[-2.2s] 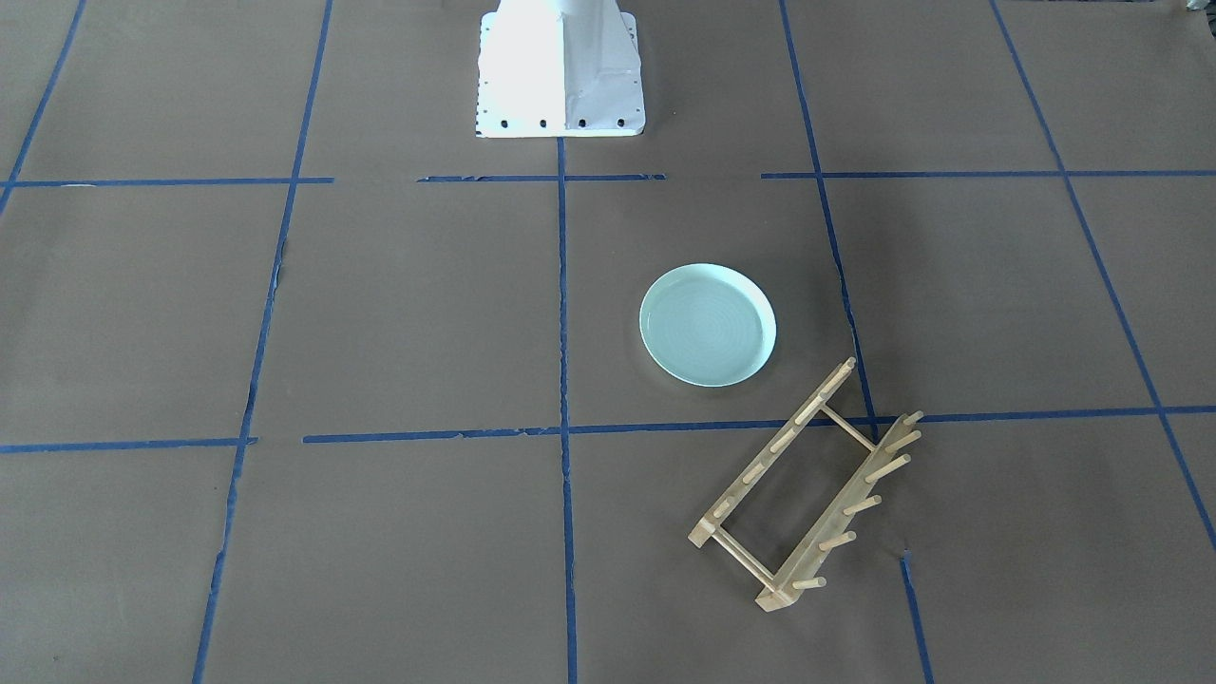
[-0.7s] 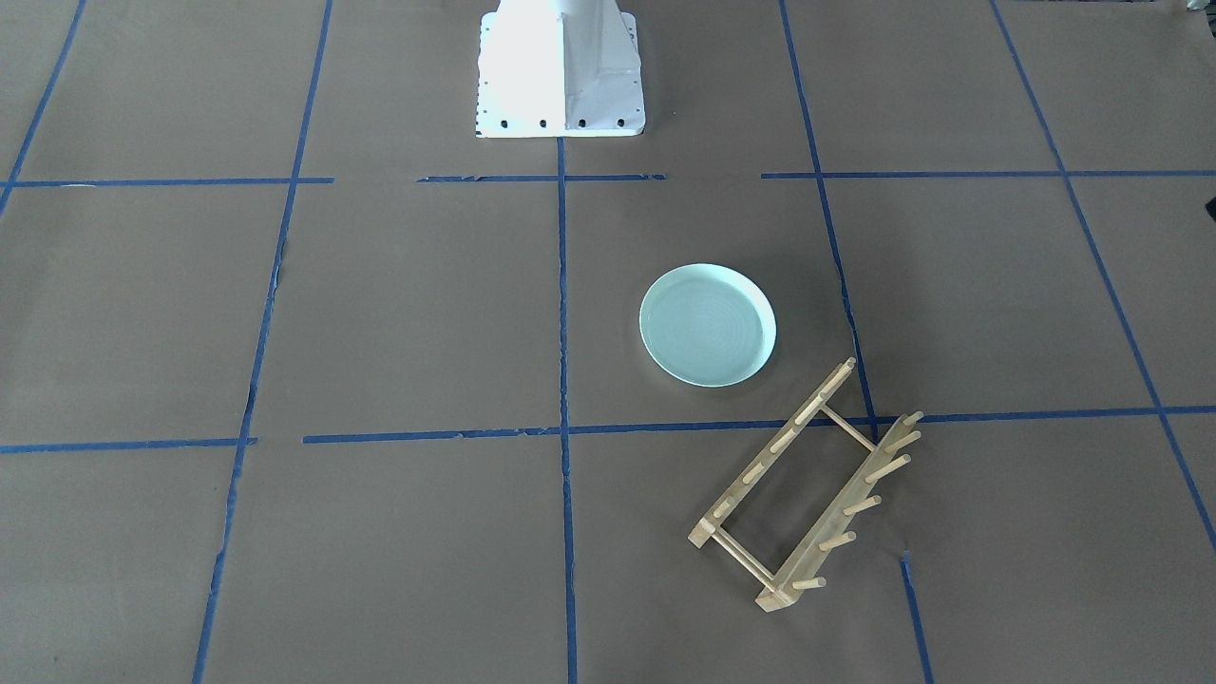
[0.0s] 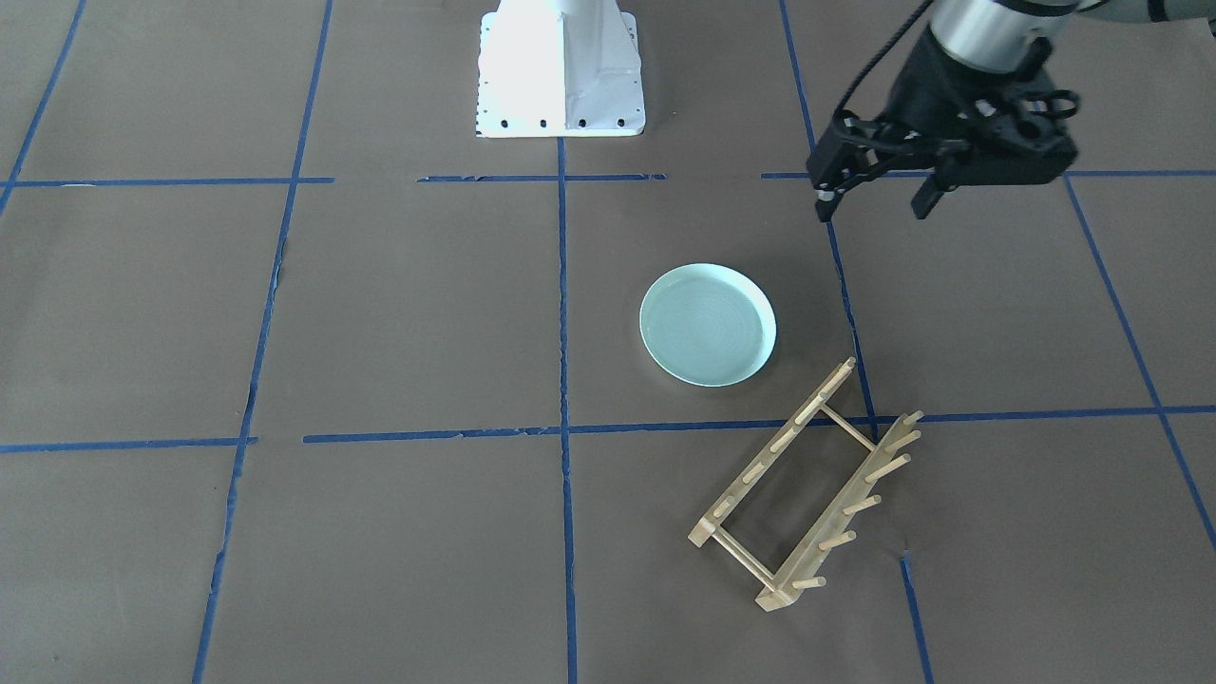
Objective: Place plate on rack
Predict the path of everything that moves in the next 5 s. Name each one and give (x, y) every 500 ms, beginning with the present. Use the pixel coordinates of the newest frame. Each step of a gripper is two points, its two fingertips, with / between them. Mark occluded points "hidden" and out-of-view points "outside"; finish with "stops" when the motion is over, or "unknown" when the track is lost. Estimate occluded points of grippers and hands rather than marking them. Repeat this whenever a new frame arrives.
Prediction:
light green plate: (707, 325) (707, 325) (707, 325) (707, 325) (707, 325) (707, 325) (708, 323) (713, 312) (718, 301) (727, 294) (781, 332)
robot's left gripper: (922, 213)/(834, 214) (773, 248)/(693, 248) (703, 300)/(635, 302) (688, 323)/(625, 325) (681, 319)/(618, 319) (675, 316)/(615, 316) (661, 319)/(626, 319) (642, 317)/(637, 317) (635, 289)/(632, 289) (690, 255)/(687, 254) (747, 243)/(745, 242)

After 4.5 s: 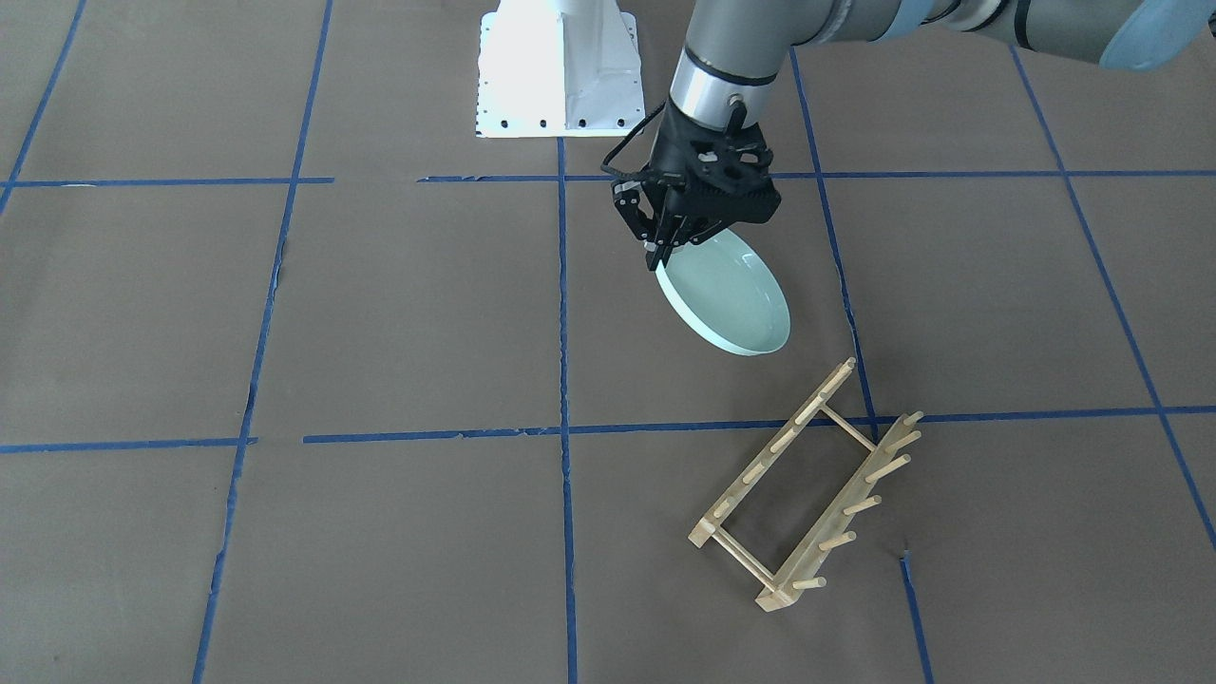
light green plate: (722, 291) (776, 328) (830, 366) (871, 409) (865, 476) (851, 502) (832, 498) (827, 505) (825, 513) (816, 520) (795, 525)
robot's left gripper: (681, 257)/(679, 256) (744, 242)/(741, 241) (814, 295)/(813, 294) (903, 405)/(903, 404) (892, 474)/(892, 473) (835, 462)/(835, 462) (826, 468)/(826, 468) (817, 477)/(816, 477) (816, 493)/(816, 492) (815, 499)/(814, 499) (810, 491)/(800, 490)

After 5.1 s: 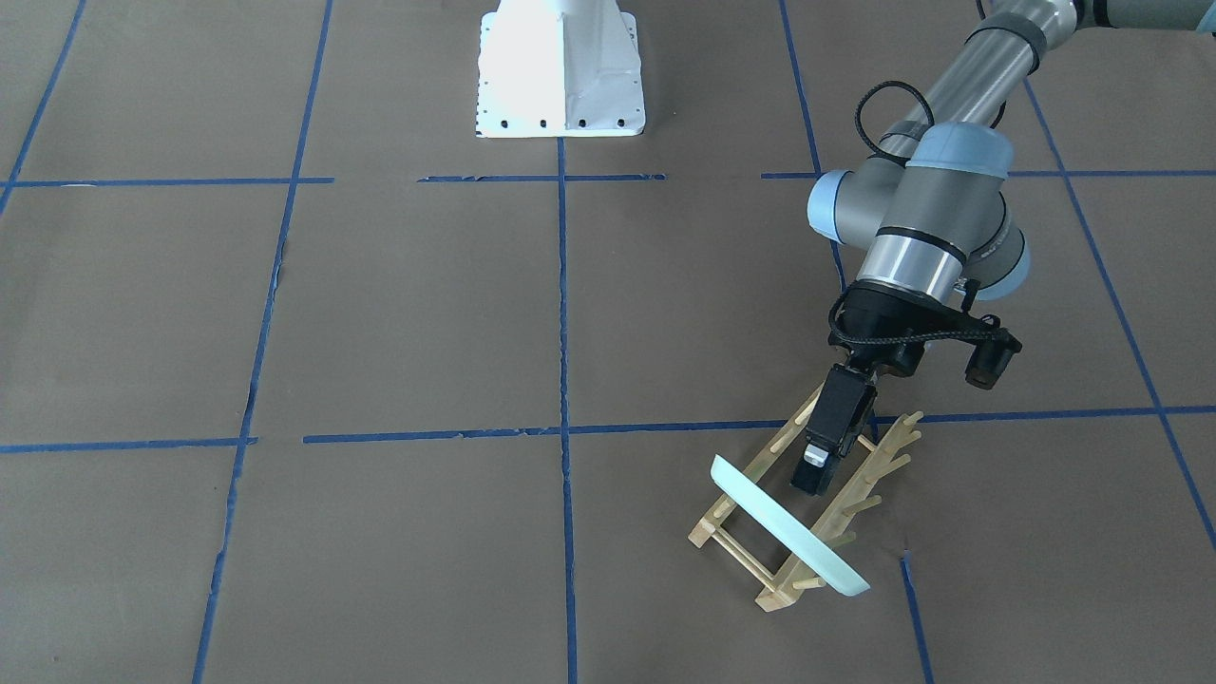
robot's left gripper: (815, 488)/(801, 486) (847, 478)/(805, 466) (935, 420)/(854, 398) (1119, 384)/(1017, 360) outside/(1181, 310) outside outside outside stops

